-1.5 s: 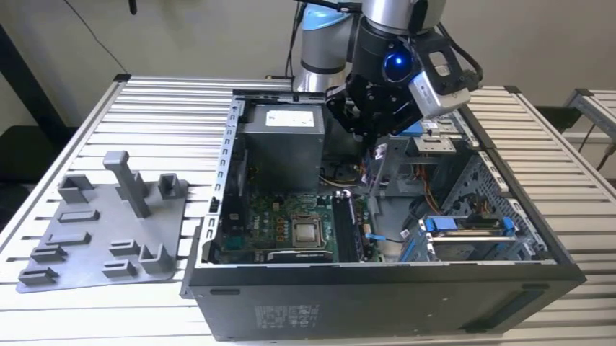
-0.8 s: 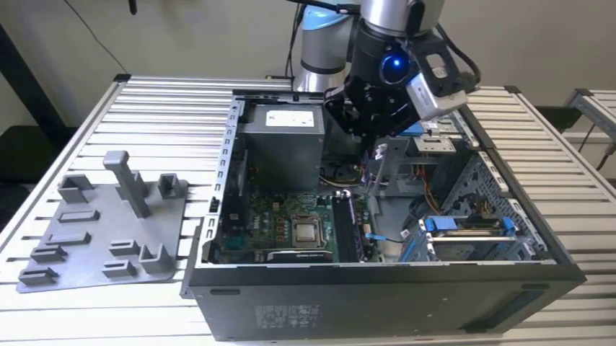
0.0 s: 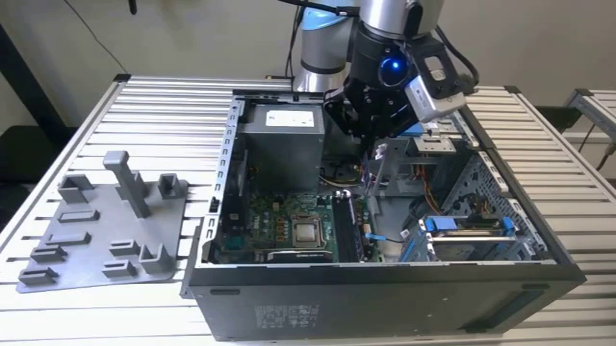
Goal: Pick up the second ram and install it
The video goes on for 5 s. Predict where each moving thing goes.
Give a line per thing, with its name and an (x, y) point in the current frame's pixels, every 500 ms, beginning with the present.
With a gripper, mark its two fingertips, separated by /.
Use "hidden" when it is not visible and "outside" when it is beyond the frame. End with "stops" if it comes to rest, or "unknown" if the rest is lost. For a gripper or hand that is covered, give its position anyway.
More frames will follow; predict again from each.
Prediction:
gripper: (365, 154)/(363, 154) (366, 156)/(363, 155) (365, 157)/(362, 156) (365, 158)/(362, 158) (365, 159)/(362, 159) (365, 160)/(362, 160) (364, 162)/(361, 162) (364, 164)/(361, 164) stops

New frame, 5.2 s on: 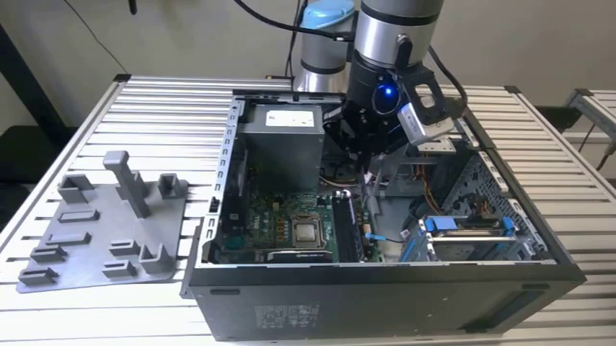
RAM stick: (362, 176) (362, 176) (362, 176) (362, 176) (361, 178) (361, 183) (360, 186) (359, 189) (357, 191) (355, 192) (354, 196)
gripper: (363, 168)/(360, 168) (363, 169)/(360, 169) (363, 169)/(360, 169) (363, 169)/(360, 169) (362, 170)/(359, 170) (361, 174)/(358, 174) (360, 178)/(357, 178) (360, 181)/(357, 181) (359, 184)/(356, 184) (357, 185)/(355, 185) (356, 189)/(353, 189)

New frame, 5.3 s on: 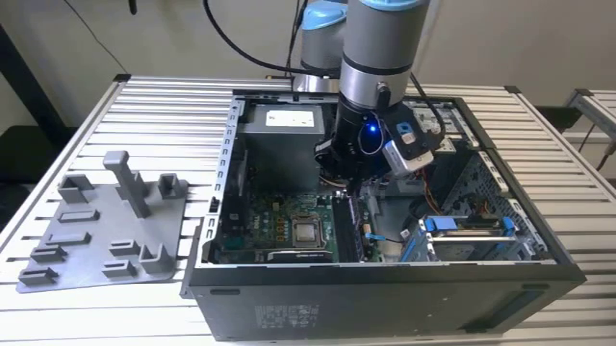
RAM stick: (353, 198) (350, 202) (348, 206) (347, 210) (346, 213) (345, 217) stops
gripper: (355, 191)/(352, 191) (352, 195)/(349, 196) (349, 200)/(347, 200) (347, 205)/(344, 205) (345, 209)/(343, 209) (344, 213)/(341, 213) (344, 215)/(341, 215) stops

